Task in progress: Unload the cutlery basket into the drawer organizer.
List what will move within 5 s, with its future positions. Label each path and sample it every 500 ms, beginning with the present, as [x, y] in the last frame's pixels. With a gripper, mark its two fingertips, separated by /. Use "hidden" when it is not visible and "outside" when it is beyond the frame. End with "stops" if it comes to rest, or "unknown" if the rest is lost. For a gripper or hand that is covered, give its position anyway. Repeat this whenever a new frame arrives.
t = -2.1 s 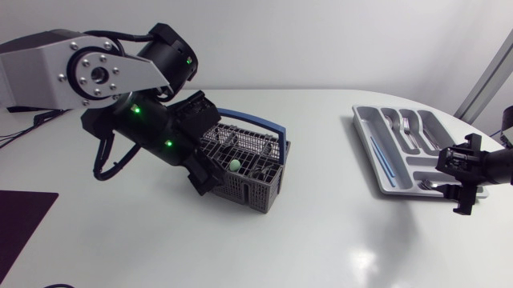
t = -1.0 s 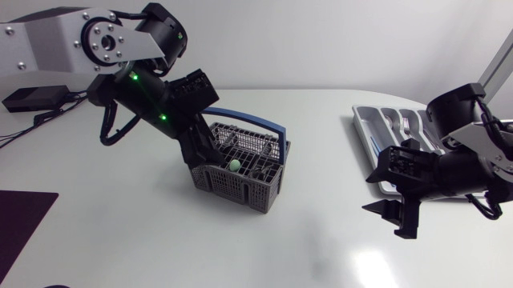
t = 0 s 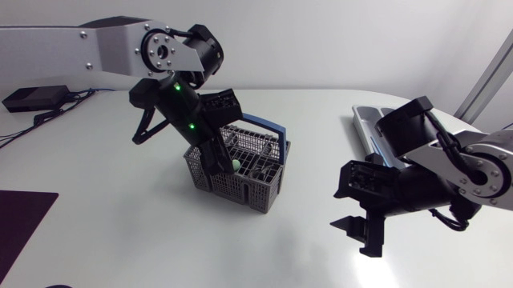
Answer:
green plastic spoon: [239, 177] [239, 177] hidden hidden hidden [240, 168] [233, 160] [216, 148] [222, 166] [244, 201] [265, 231]
robot's left gripper: [223, 157]/[230, 181] [227, 165]/[233, 182] [231, 171]/[235, 179] [234, 172]/[236, 177] [235, 174]/[235, 175] [236, 172]/[236, 173] [226, 153]/[227, 153] [210, 144]/[210, 145] [197, 153]/[198, 153] [234, 205]/[234, 207] [254, 232]/[254, 237]
robot's right gripper: [331, 228]/[336, 199] [320, 231]/[325, 201] [307, 235]/[314, 204] [307, 234]/[314, 204] [308, 236]/[315, 205] [301, 241]/[310, 209] [296, 236]/[306, 204] [293, 230]/[304, 199] [293, 225]/[305, 193] [288, 236]/[298, 199] [278, 253]/[285, 212]

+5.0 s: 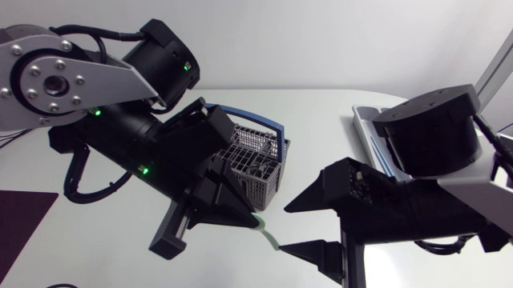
green plastic spoon: [265, 231] [249, 273] [248, 273] [248, 273] [248, 273] [248, 273] hidden hidden [255, 274] [250, 270] [274, 229]
robot's left gripper: [254, 232]/[254, 237] [263, 234]/[262, 240] [236, 238]/[235, 246] [225, 250]/[215, 270] [235, 271]/outside [251, 274]/outside [260, 284]/outside [263, 286]/outside [263, 279]/outside [259, 272]/outside [284, 227]/[275, 254]
robot's right gripper: [278, 253]/[285, 212] [272, 252]/[275, 223] [280, 258]/[284, 229] [304, 257]/[309, 224] [315, 262]/[322, 225] [322, 260]/[329, 224] [335, 254]/[341, 220] [339, 257]/[345, 222] stops

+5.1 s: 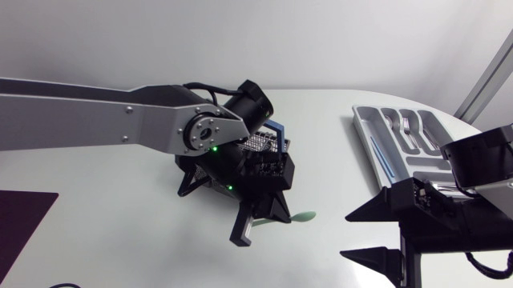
green plastic spoon: [281, 219] [320, 180] [323, 162] [325, 147] [321, 143] [317, 140] [320, 144] [330, 156] [353, 163] [398, 163] [439, 162]
robot's left gripper: [287, 228]/[287, 229] [326, 188]/[326, 189] [336, 157]/[337, 158] [332, 148]/[332, 148] [326, 141]/[327, 141] [326, 141]/[327, 141] [326, 141]/[327, 142] [309, 98]/[310, 98] [239, 67]/[259, 80] [211, 96]/[227, 124] [202, 111]/[216, 141]
robot's right gripper: [339, 257]/[345, 221] [323, 234]/[331, 202] [309, 193]/[315, 166] [315, 164]/[314, 150] [310, 160]/[309, 152] [305, 155]/[304, 151] [301, 153]/[301, 153] [302, 164]/[302, 164] [342, 176]/[342, 176] [393, 171]/[393, 171] [436, 168]/[436, 168]

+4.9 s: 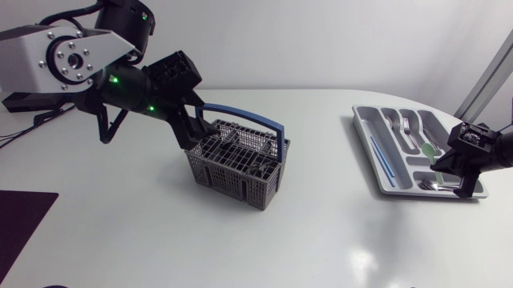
robot's left gripper: [203, 110]/[217, 139] [200, 122]/[212, 152] [201, 134]/[211, 165] [208, 134]/[218, 161] [213, 141]/[221, 161] [214, 142]/[222, 161] [214, 134]/[224, 151] [213, 140]/[221, 155] [217, 144]/[224, 156] [226, 145]/[231, 153] [227, 144]/[230, 151]
robot's right gripper: [429, 170]/[429, 170] [451, 177]/[451, 176] [453, 194]/[457, 182] [446, 188]/[455, 165] [408, 193]/[420, 168] [371, 194]/[385, 169] [338, 197]/[354, 171] [314, 200]/[332, 172] [307, 198]/[325, 171] [305, 197]/[322, 170] [306, 203]/[323, 176]

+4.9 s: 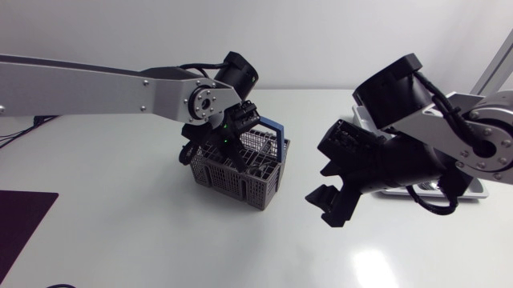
robot's left gripper: [227, 144]/[230, 151] [224, 146]/[228, 153] [220, 147]/[224, 154] [218, 148]/[222, 155] [218, 137]/[222, 145] [216, 128]/[220, 136] [217, 135]/[221, 143] [222, 141]/[226, 149] [218, 143]/[222, 150] stops
robot's right gripper: [306, 203]/[323, 176] [307, 205]/[324, 177] [308, 208]/[325, 180] [302, 211]/[318, 182] [303, 213]/[319, 183] [304, 212]/[321, 182] [304, 214]/[321, 184] [303, 217]/[319, 187] [301, 220]/[316, 190] [291, 218]/[306, 187] [291, 220]/[306, 189]

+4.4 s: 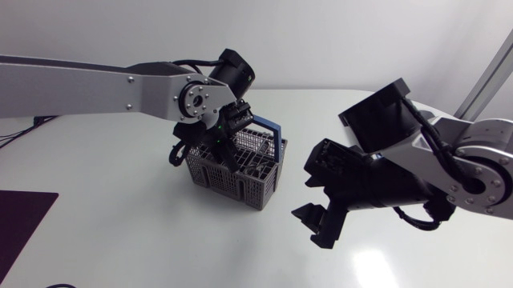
metal spoon: hidden hidden hidden hidden hidden [238, 146] [228, 136] [236, 126] [274, 165] [288, 166] [291, 159]
robot's left gripper: [217, 143]/[221, 150] [219, 145]/[223, 152] [221, 146]/[225, 152] [225, 145]/[229, 151] [223, 133]/[227, 140] [219, 124]/[224, 131] [208, 110]/[214, 119] [227, 119]/[234, 128] [256, 156]/[262, 162] [272, 157]/[278, 161] [276, 151]/[277, 151]
robot's right gripper: [292, 217]/[308, 187] [291, 219]/[306, 188] [291, 221]/[306, 190] [292, 224]/[306, 193] [291, 225]/[306, 193] [292, 224]/[306, 193] [292, 223]/[307, 190] [298, 216]/[314, 181] [304, 204]/[322, 168] [289, 183]/[308, 151] [282, 169]/[296, 146]

